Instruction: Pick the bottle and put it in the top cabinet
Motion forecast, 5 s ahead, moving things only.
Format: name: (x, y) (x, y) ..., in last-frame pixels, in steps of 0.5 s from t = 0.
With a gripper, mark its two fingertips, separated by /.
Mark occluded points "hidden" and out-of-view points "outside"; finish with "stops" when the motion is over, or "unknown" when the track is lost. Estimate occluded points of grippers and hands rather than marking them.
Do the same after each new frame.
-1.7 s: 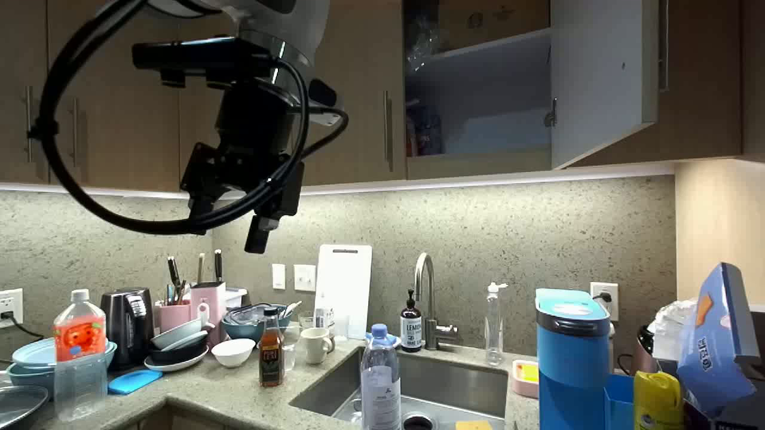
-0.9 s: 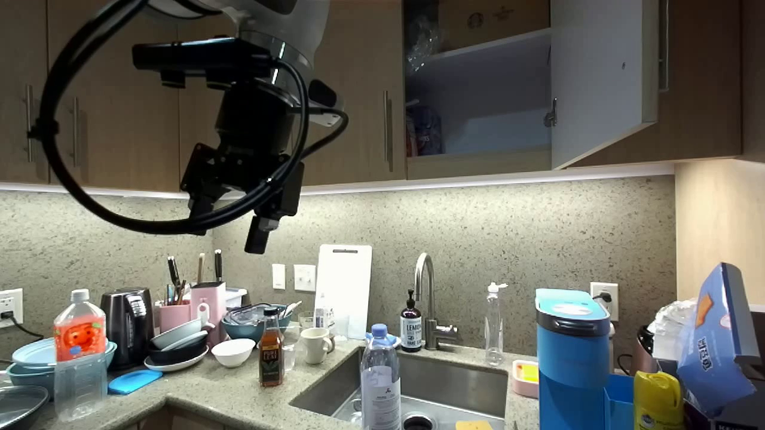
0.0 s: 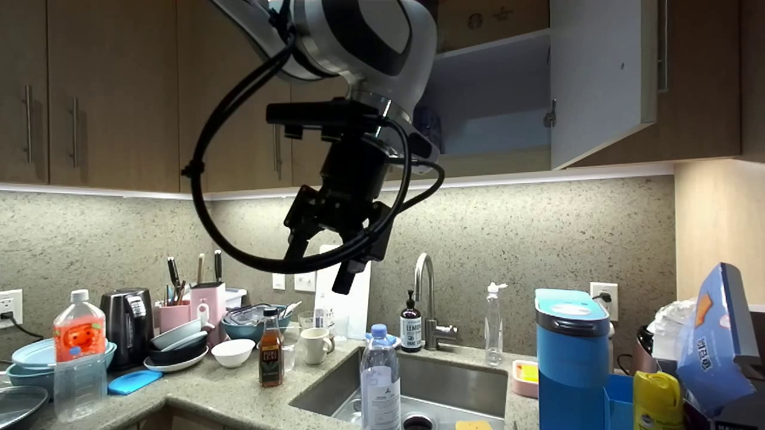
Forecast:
gripper: (337, 293)/(292, 270) (373, 295)/(327, 275) (422, 325)/(378, 305) (416, 325)/(373, 308) (408, 336)/(368, 323) (408, 338)/(368, 326) (397, 337)/(358, 327) (402, 342)/(365, 331) (389, 343)/(353, 334) (388, 340)/(353, 332) (393, 337)/(358, 329)

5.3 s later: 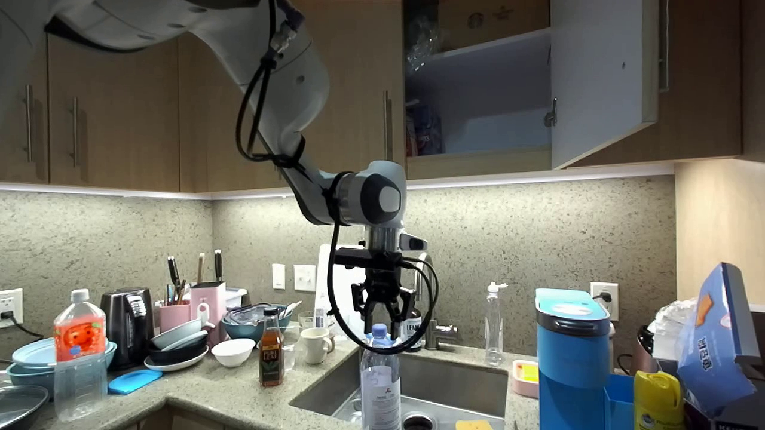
clear water bottle with blue cap: (380, 387) (381, 387) (379, 358) (377, 327) (378, 296) (390, 248) (399, 183) (400, 155) (404, 124) (414, 85) (456, 53)
gripper: (393, 339)/(368, 333) (388, 340)/(375, 336) (388, 326)/(375, 323) (381, 271)/(368, 267) (379, 266)/(367, 262) (389, 216)/(378, 212) (395, 156)/(385, 151) (415, 129)/(406, 123) (435, 61)/(425, 54) (445, 25)/(435, 17) (479, 2)/outside

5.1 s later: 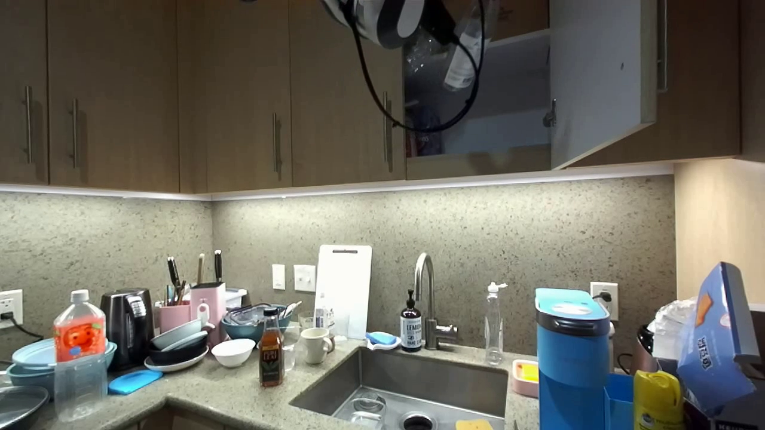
clear water bottle with blue cap: (471, 45) (507, 49) (516, 61) (524, 74) (527, 79) (518, 64) (509, 49) (513, 48) (538, 73) (528, 85) (499, 88)
gripper: outside outside outside (573, 5)/outside (572, 23)/(560, 15) outside outside outside (585, 9)/(571, 2) (570, 22)/(557, 16) (543, 27)/(531, 21)

